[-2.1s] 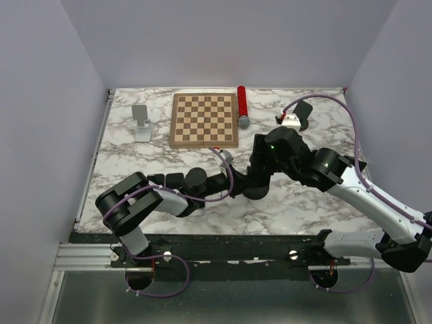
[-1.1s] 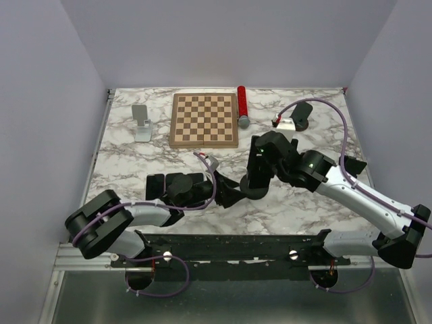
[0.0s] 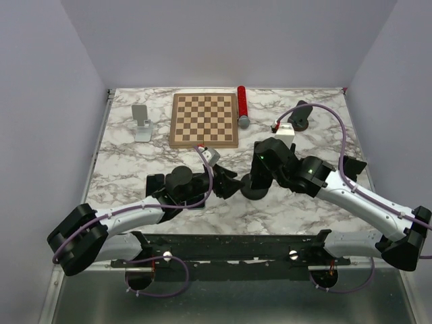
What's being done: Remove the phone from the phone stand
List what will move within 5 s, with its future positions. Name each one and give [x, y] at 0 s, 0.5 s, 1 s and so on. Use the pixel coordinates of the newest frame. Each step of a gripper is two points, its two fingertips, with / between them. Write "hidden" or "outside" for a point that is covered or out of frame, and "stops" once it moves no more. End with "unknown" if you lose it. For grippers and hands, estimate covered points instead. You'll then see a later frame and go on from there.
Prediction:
black smartphone: [259, 164] [259, 164] [259, 164] [259, 164] [261, 165] [262, 165] [262, 166] [261, 168] [259, 167] [254, 164] [223, 181]
robot's left gripper: [238, 174]/[246, 183] [249, 171]/[255, 179] [253, 172]/[258, 178] [257, 172]/[260, 177] [256, 172]/[258, 177] [257, 171]/[259, 175] [256, 171]/[257, 175] [250, 179]/[251, 179] [242, 176]/[245, 180] [198, 147]/[212, 153] [148, 126]/[172, 132]
robot's right gripper: [254, 162]/[275, 163] [253, 163]/[273, 162] [252, 162]/[273, 162] [252, 161]/[273, 161] [255, 160]/[274, 158] [254, 160]/[272, 154] [252, 165]/[268, 156] [247, 175]/[261, 165] [245, 167]/[259, 159] [243, 153]/[257, 147] [206, 169]/[224, 166]

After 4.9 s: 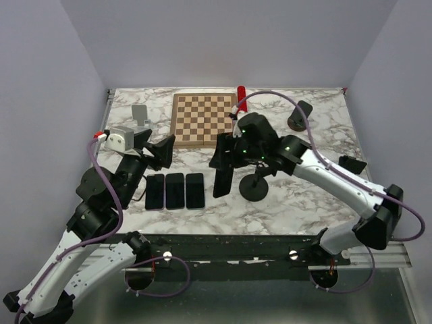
black smartphone: [223, 179] [219, 189] [216, 190] [218, 192] [216, 190] stops
robot's left gripper: [153, 130]/[175, 135] [154, 131]/[178, 138] [159, 132]/[182, 140] stops
robot's right gripper: [211, 164]/[228, 161] [207, 179]/[225, 177] [206, 179]/[224, 179] [207, 181]/[225, 180] [207, 178]/[224, 178] [206, 178]/[224, 178] [206, 177]/[223, 178] [205, 177]/[224, 178] [205, 175]/[225, 174] [228, 141]/[250, 142] [277, 152]/[292, 149]

